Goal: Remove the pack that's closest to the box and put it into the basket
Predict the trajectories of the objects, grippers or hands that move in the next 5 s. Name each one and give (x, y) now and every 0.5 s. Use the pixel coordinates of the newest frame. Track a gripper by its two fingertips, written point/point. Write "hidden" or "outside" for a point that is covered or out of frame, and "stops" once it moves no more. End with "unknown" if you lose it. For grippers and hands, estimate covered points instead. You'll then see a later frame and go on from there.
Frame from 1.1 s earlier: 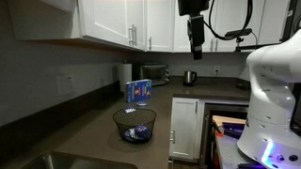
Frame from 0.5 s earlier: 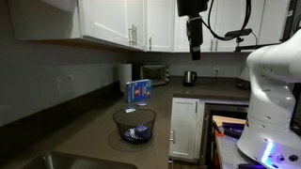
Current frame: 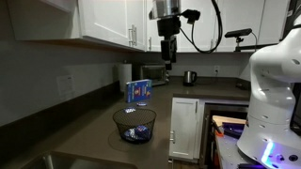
black robot gripper: (168, 70)/(172, 63) (149, 80)/(163, 77) (144, 83)/(157, 81) (139, 87)/(152, 84) (139, 90)/(151, 87) (138, 98)/(149, 94) (136, 103)/(146, 99) (137, 104)/(145, 101) (137, 105)/(143, 102) (136, 105)/(140, 102) (137, 102)/(139, 101)

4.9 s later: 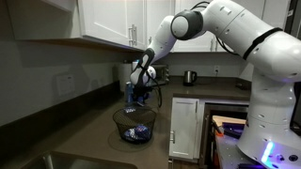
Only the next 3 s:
blue and white snack pack: (141, 104) (140, 98) (144, 90) (147, 83) (146, 87) (145, 120) (140, 133)
black robot gripper: (136, 103)/(139, 101) (139, 96)/(141, 95) (141, 91)/(144, 90) (144, 87)/(146, 86) (140, 92)/(142, 92) (137, 101)/(143, 100) (133, 97)/(144, 94)

